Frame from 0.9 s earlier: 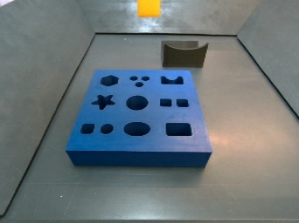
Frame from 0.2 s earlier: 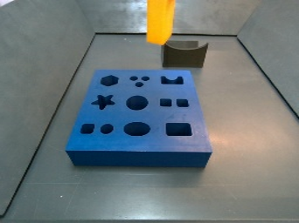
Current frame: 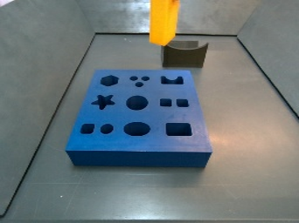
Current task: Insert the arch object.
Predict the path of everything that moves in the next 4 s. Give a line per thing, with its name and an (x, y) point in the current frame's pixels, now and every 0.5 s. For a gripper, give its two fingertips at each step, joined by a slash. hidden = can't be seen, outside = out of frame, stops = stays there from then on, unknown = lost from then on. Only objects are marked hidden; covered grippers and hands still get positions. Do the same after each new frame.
orange arch block: (164, 16) (165, 18) (164, 25) (170, 41) (176, 55) (174, 58) (174, 58) (176, 65) (175, 79)
gripper: outside (178, 6)/(161, 1) (172, 20)/(161, 13) (175, 43)/(170, 34) (178, 55)/(176, 46) (176, 59)/(175, 50) (176, 60)/(175, 51) (178, 69)/(176, 60) (176, 82)/(175, 73)

